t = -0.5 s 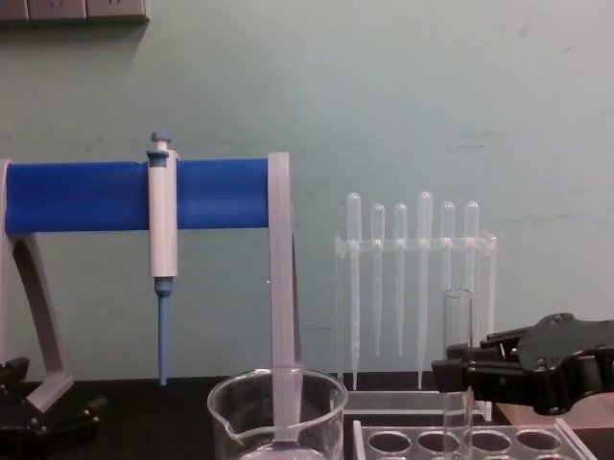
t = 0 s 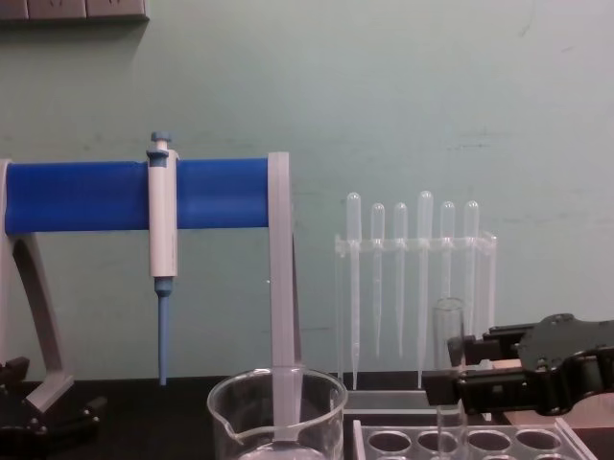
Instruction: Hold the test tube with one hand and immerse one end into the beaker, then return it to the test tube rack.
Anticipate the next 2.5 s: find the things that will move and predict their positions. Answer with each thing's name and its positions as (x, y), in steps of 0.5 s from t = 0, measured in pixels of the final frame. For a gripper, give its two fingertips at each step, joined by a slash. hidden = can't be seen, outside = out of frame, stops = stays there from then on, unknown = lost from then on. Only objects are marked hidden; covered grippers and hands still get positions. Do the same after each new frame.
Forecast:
glass test tube: (451, 385) (419, 387) stops
robot's right gripper: (434, 389)/(455, 354) (430, 254)/(471, 232) (483, 239)/(546, 227) (528, 278)/(605, 259) (530, 294)/(606, 274) (529, 293)/(606, 273)

